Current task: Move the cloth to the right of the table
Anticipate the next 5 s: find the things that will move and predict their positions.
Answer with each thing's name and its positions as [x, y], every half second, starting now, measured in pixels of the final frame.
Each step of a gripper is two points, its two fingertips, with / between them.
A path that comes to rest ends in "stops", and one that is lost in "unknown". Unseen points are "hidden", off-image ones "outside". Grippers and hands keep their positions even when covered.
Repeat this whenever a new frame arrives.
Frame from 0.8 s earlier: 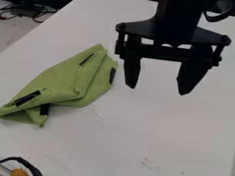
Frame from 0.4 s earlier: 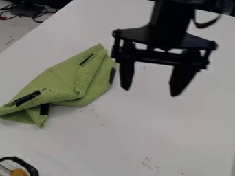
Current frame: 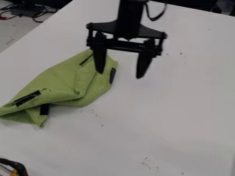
green cloth with black tape: [66, 85] [66, 85] [66, 85] [66, 86] [81, 91] [100, 98] [111, 105] [137, 122] [152, 134] [149, 134] [147, 135]
black robot gripper: [101, 73]/[138, 78] [89, 78]/[122, 82] [78, 83]/[107, 86] [67, 88]/[91, 89] [82, 95]/[106, 95] [104, 101]/[129, 101] [119, 106]/[144, 104] [144, 122]/[173, 119] [161, 136]/[192, 133] [150, 116]/[181, 115] [139, 96]/[171, 98]

